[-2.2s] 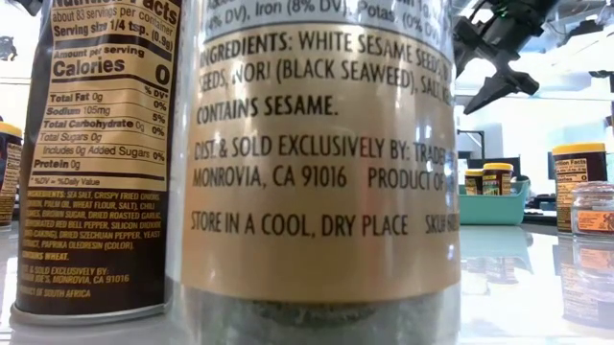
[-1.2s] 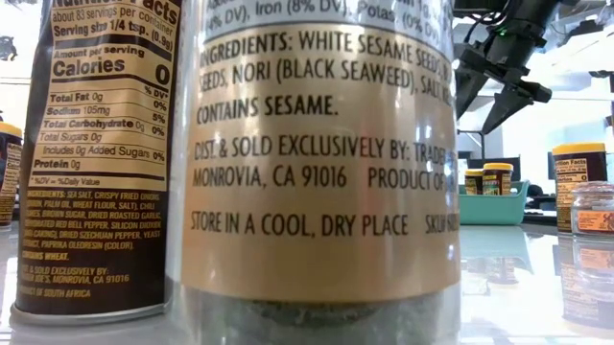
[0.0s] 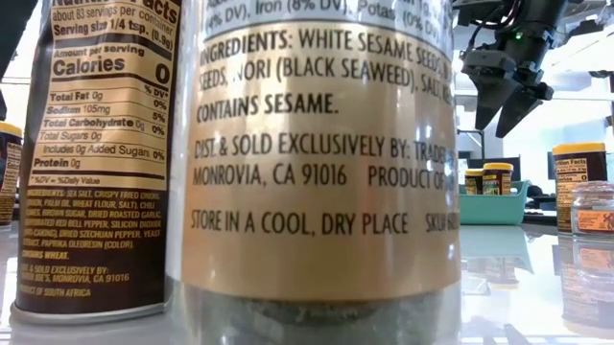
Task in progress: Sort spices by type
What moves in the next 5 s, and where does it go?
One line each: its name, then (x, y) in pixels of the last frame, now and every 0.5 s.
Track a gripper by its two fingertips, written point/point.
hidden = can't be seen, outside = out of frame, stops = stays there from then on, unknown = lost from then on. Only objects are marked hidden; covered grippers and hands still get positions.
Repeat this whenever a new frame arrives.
robot's left gripper: (269, 123)/(328, 105) (266, 150)/(329, 137) (275, 148)/(309, 141) (243, 57)/(274, 44) outside outside outside outside outside outside (94, 7)/outside
robot's right gripper: (478, 130)/(499, 137) (478, 130)/(499, 137) (478, 130)/(498, 137) (477, 129)/(497, 137) (471, 127)/(491, 136) (465, 125)/(486, 134) (461, 123)/(484, 134) stops

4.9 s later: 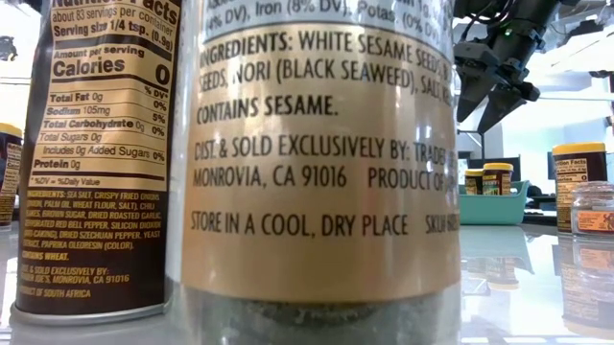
robot's left gripper: outside (157, 54)/(190, 35) (134, 98)/(150, 91) (87, 143)/(92, 143) (72, 147)/(73, 144) (73, 113)/(83, 108) outside outside outside outside outside
robot's right gripper: (458, 122)/(480, 133) (449, 117)/(472, 130) (442, 113)/(466, 128) stops

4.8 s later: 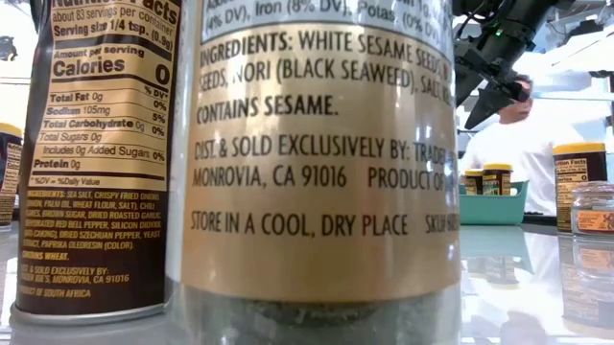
robot's left gripper: outside outside outside outside (30, 4)/outside (183, 29)/(198, 20) (196, 57)/(207, 42) (190, 63)/(201, 47) (192, 62)/(203, 46) (201, 57)/(212, 41) (202, 57)/(213, 40)
robot's right gripper: (443, 116)/(467, 129) (443, 116)/(467, 129) (443, 116)/(466, 129) (444, 116)/(466, 128) (434, 101)/(453, 118) (400, 46)/(414, 78) (410, 68)/(432, 101) (409, 84)/(434, 114) stops

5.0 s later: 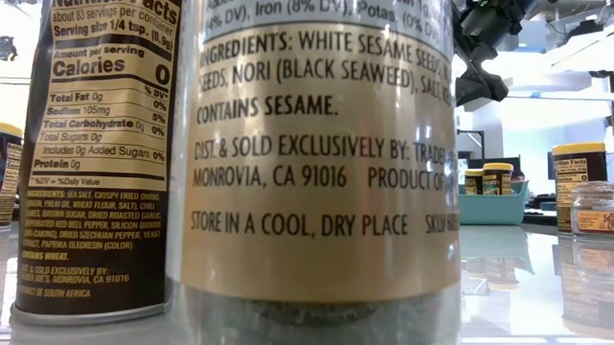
robot's left gripper: (202, 57)/(213, 40) (202, 57)/(213, 40) (202, 57)/(214, 40) (202, 57)/(214, 40) (201, 57)/(214, 40) (200, 59)/(216, 38) (200, 59)/(216, 37) (200, 59)/(216, 37) (200, 59)/(216, 37) (200, 59)/(216, 37) (212, 57)/(229, 34)

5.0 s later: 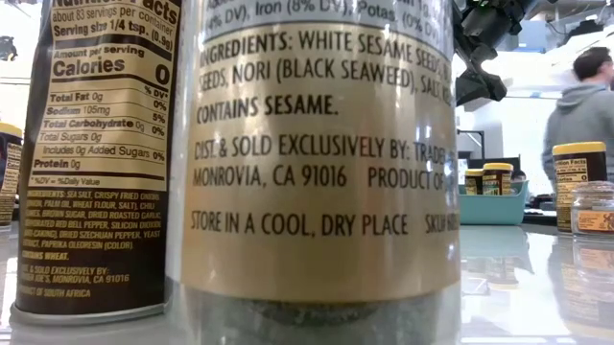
robot's left gripper: (212, 57)/(229, 34) (305, 90)/(304, 72) (324, 161)/(329, 151) (328, 184)/(334, 179) (329, 183)/(333, 179) (283, 131)/(292, 124) (200, 126)/(212, 122) (195, 162)/(208, 159) (203, 173)/(215, 171) (200, 174)/(213, 172) (195, 178)/(209, 176)

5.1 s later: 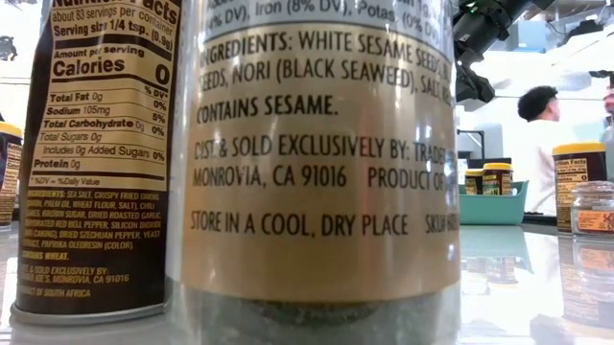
robot's left gripper: (195, 178)/(209, 176) (195, 178)/(210, 176) (194, 178)/(210, 176) (194, 178)/(210, 176) (193, 178)/(210, 175) (196, 171)/(215, 167) (227, 124)/(243, 114) (264, 64)/(275, 53) (298, 81)/(298, 76) (311, 138)/(301, 134) (292, 173)/(283, 169)

